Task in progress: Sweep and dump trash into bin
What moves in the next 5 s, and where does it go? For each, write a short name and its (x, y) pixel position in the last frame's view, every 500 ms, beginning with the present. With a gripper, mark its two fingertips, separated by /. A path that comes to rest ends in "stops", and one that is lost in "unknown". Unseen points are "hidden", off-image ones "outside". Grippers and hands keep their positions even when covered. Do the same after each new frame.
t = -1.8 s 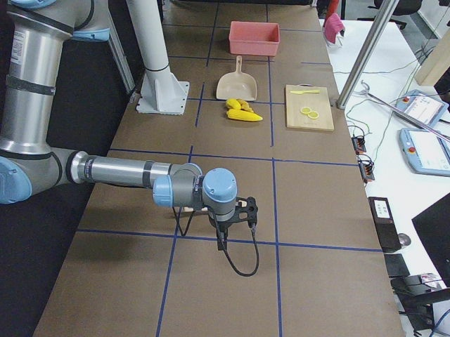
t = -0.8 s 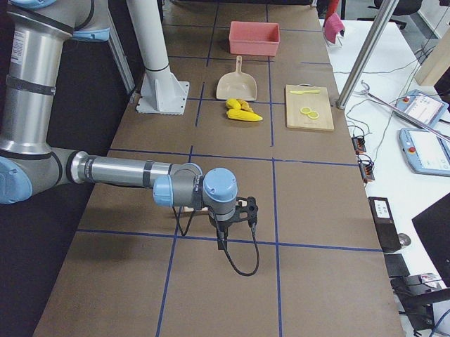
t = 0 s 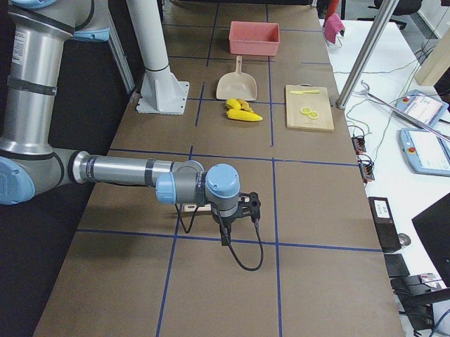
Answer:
beige hand brush with black bristles: (221, 206) (221, 206) (221, 206) (221, 206) (221, 206) (221, 207) (222, 204) (224, 197) stops
robot's left gripper: outside outside outside outside outside outside outside/(261, 2) (272, 15)/(259, 18) (260, 36)/(245, 37) (245, 55)/(230, 55) (243, 65)/(228, 64)
robot's right gripper: (225, 214)/(227, 238) (228, 195)/(231, 218) (220, 186)/(221, 208) (215, 194)/(215, 214) (210, 201)/(210, 215) (209, 207)/(209, 212) (210, 199)/(210, 205) (211, 197)/(211, 202) stops

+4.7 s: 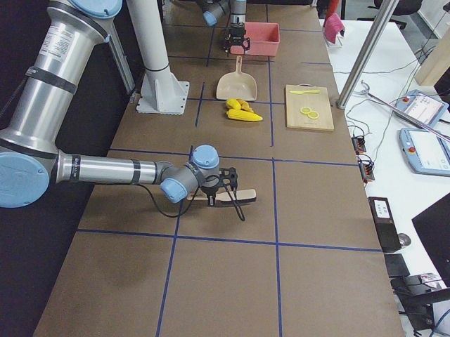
beige hand brush with black bristles: (224, 197) (224, 197) (224, 197) (224, 197) (224, 197) (224, 197) (224, 197) (224, 195) (225, 192) (226, 177) (228, 162)
robot's left gripper: (242, 61)/(228, 60) (243, 67)/(229, 65) (244, 69)/(230, 68) (243, 72)/(229, 70) (241, 73)/(230, 72) (239, 75)/(228, 73) (236, 75)/(231, 75) (240, 71)/(235, 71) (240, 71)/(235, 71) (242, 72)/(237, 72) (243, 74)/(238, 73)
robot's right gripper: (212, 196)/(212, 202) (212, 196)/(212, 202) (212, 196)/(212, 202) (212, 196)/(212, 202) (212, 197)/(212, 202) (211, 197)/(212, 202) (211, 197)/(212, 202) (212, 196)/(212, 202) (212, 193)/(212, 198) (213, 181)/(213, 186) (213, 161)/(212, 166)

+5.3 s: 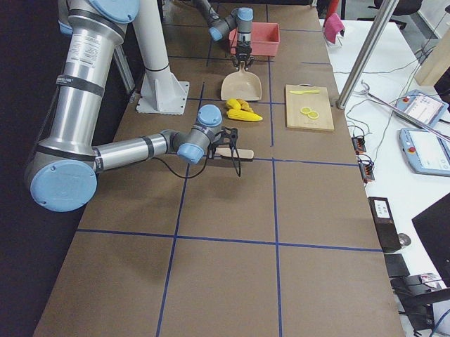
beige hand brush with black bristles: (229, 153) (230, 138) (231, 126) (231, 120) (231, 113) (231, 110) (232, 106) (232, 102) (232, 98) (232, 94) (231, 92)
yellow corn cob: (244, 116) (244, 116) (244, 115) (245, 113) (247, 111) (248, 109) (249, 105) (249, 101) (249, 97) (249, 94) (249, 92)
yellow lemon-shaped piece: (233, 104) (233, 104) (233, 104) (233, 104) (232, 103) (232, 101) (231, 97) (231, 93) (231, 88) (230, 86) (230, 84)
tan ginger root: (245, 106) (245, 106) (246, 106) (246, 105) (247, 105) (248, 103) (250, 100) (252, 96) (253, 92) (254, 88) (254, 85)
robot's right gripper: (213, 151)/(213, 156) (214, 134)/(213, 139) (218, 120)/(217, 124) (217, 112)/(216, 116) (219, 110)/(219, 114) (221, 106)/(220, 110) (222, 102)/(221, 106) (222, 98)/(221, 102) (222, 94)/(222, 97) (222, 92)/(222, 96) (222, 89)/(222, 93)

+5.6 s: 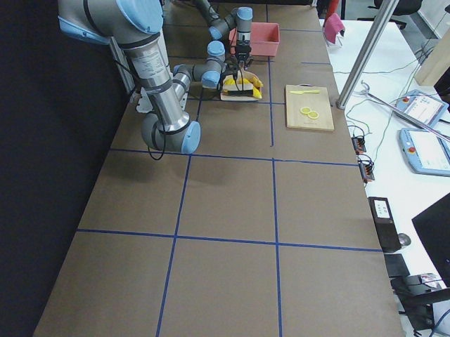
beige hand brush with black bristles: (230, 88) (229, 88) (229, 88) (229, 92) (231, 96) (234, 99) (237, 102) stops
beige dustpan: (241, 83) (241, 83) (241, 83) (242, 82) (245, 75) (249, 65) (254, 54) (259, 43) (266, 30) (272, 18) (272, 12)
yellow corn cob: (249, 88) (249, 88) (248, 88) (249, 87) (252, 79) (257, 69) (261, 58) (266, 46) (272, 32) (277, 20) (277, 14)
yellow lemon-shaped piece: (229, 81) (229, 81) (229, 82) (230, 84) (233, 77) (237, 67) (240, 57) (247, 46) (254, 34) (261, 23) (261, 17)
tan ginger root: (255, 81) (254, 81) (254, 81) (255, 80) (258, 74) (262, 64) (266, 55) (271, 43) (277, 29) (283, 17) (282, 11)
robot's left gripper: (243, 74)/(238, 74) (243, 74)/(237, 74) (243, 74)/(237, 74) (243, 74)/(238, 73) (244, 70)/(238, 70) (246, 62)/(241, 62) (252, 49)/(246, 50) (260, 34)/(255, 34) (264, 20)/(259, 21) (264, 12)/(260, 13) (264, 4)/(260, 6)
robot's right gripper: (221, 87)/(221, 91) (220, 87)/(220, 90) (218, 87)/(218, 90) (217, 89)/(217, 92) (219, 97)/(219, 100) (225, 101)/(224, 104) (227, 102)/(227, 106) stops

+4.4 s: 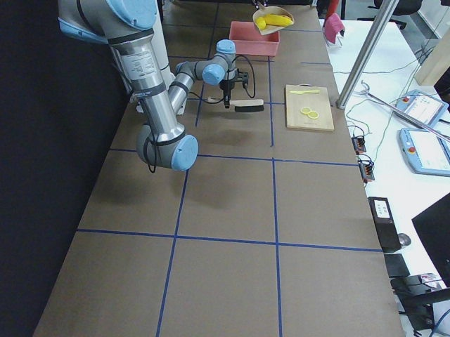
beige dustpan: (272, 18) (272, 13) (272, 7) (270, 9) (267, 11) (264, 11) (264, 10) (265, 8) (266, 7) (267, 6) (269, 4)
yellow corn cob: (277, 20) (277, 14) (276, 8) (272, 11) (265, 18) (255, 27) (264, 42) hidden hidden hidden hidden
yellow lemon-shaped piece: (261, 23) (261, 17) (261, 12) (258, 13) (255, 15) (252, 16) (253, 17) (254, 15) (255, 14) (255, 18) (255, 31)
tan ginger root: (283, 18) (282, 12) (282, 6) (279, 7) (275, 11) (270, 15) (266, 20) hidden hidden hidden hidden
robot's left gripper: (264, 12)/(260, 14) (264, 5)/(260, 6) outside/(261, 1) (266, 0)/(262, 2) (265, 0)/(260, 1) (265, 1)/(261, 1) outside outside outside outside outside

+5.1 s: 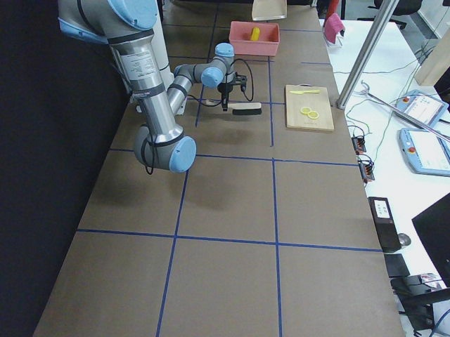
beige dustpan: (269, 4) (269, 6) (273, 9) (271, 20) (260, 38) (249, 56) (244, 66) (240, 73) (237, 80) stops
yellow lemon-shaped piece: (255, 34) (266, 35) (269, 38) stops
robot's left gripper: outside outside outside (273, 8)/(268, 9) (264, 29)/(259, 29) (248, 50)/(243, 49) (239, 64)/(234, 63) (239, 73)/(234, 72) (240, 75)/(232, 73) (247, 70)/(234, 68) (262, 48)/(248, 49)

